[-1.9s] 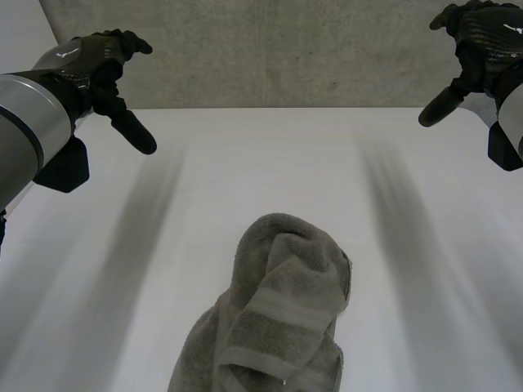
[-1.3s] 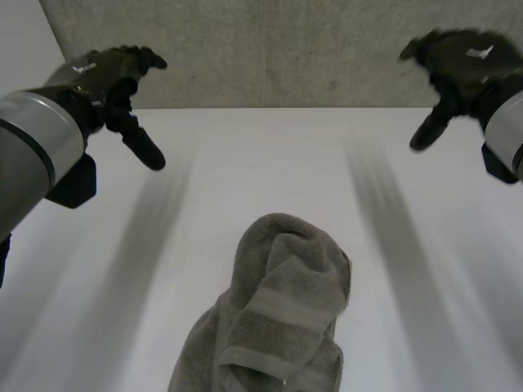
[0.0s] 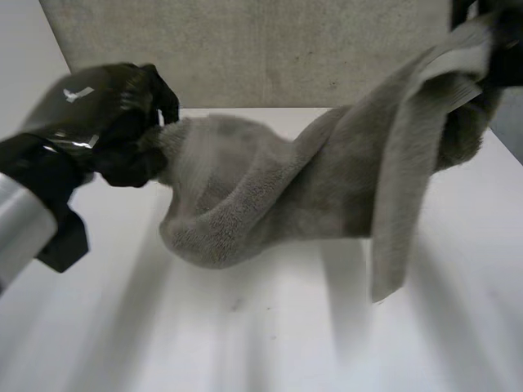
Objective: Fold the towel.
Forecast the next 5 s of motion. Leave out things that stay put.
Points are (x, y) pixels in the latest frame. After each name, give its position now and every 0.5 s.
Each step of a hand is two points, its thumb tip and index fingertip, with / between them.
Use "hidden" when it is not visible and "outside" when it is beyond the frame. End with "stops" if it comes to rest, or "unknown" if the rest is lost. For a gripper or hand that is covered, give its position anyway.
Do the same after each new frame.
gray towel: (331, 172) (316, 230) (299, 230) (299, 230) (301, 228) (305, 222) (291, 119) (280, 150) (292, 223) (311, 238) (298, 230)
left robot hand: (159, 158)/(172, 127) (178, 196)/(191, 167) (193, 195)/(199, 125) (164, 296)/(195, 218) (185, 277)/(208, 221) (203, 240)/(219, 208) outside (169, 284)/(181, 262) (165, 277)/(178, 255) (158, 264)/(172, 243) (159, 219)/(172, 201)
right robot hand: (482, 76)/(462, 29) (437, 140)/(418, 114) (419, 167)/(399, 103) (410, 257)/(351, 216) (417, 205)/(382, 176) (431, 157)/(413, 134) outside (426, 235)/(410, 217) (442, 249)/(419, 210) (469, 271)/(435, 197) (406, 289)/(383, 234)

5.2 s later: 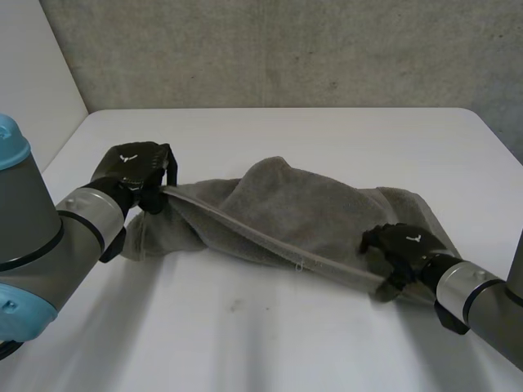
gray towel: (293, 226) (283, 215) (276, 174) (273, 86) (270, 42) (270, 169) (283, 191) (285, 190) (297, 224) (296, 213) (296, 205)
left robot hand: (159, 202)/(172, 185) (146, 205)/(156, 187) (137, 207)/(147, 188) outside outside (163, 251)/(170, 233) (161, 254)/(170, 211) (148, 249)/(154, 234) (104, 278)/(116, 262) (134, 221)/(146, 203) (157, 182)/(169, 154)
right robot hand: (381, 296)/(363, 249) (446, 229)/(434, 201) (485, 188)/(476, 172) outside outside (427, 209)/(419, 195) (459, 203)/(454, 190) (465, 201)/(461, 189) (503, 258)/(487, 241) (465, 208)/(451, 189) (438, 175)/(425, 151)

